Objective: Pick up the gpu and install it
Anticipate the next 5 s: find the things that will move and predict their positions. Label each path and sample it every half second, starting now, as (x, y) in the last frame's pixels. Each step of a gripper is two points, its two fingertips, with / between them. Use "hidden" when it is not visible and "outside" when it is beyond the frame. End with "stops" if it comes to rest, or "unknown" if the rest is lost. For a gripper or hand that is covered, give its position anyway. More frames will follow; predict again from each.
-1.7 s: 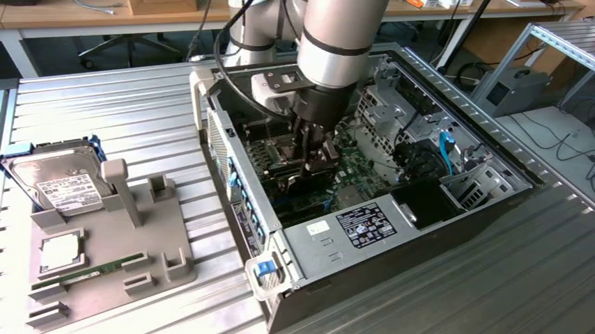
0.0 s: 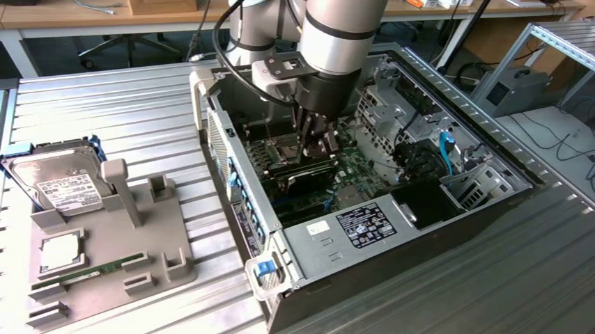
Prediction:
gripper: (303, 157)/(304, 158) (302, 156)/(302, 156) (301, 157)/(301, 158) (299, 163)/(299, 163) (298, 165)/(298, 165) (297, 166)/(297, 166) (297, 167)/(297, 167) stops

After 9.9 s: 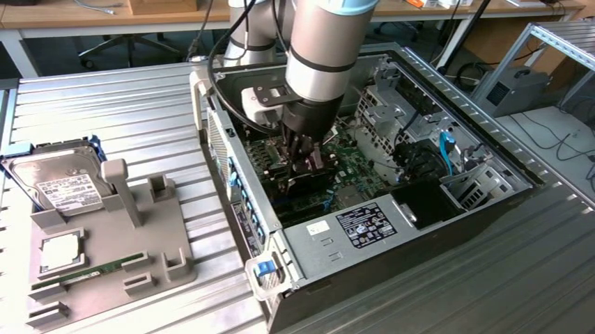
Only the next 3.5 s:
gripper: (294, 172)/(294, 172) (295, 168)/(295, 168) (296, 162)/(296, 162) (298, 154)/(298, 155) (299, 153)/(299, 153) (303, 152)/(303, 152) (309, 150)/(310, 151) (310, 150)/(310, 150)

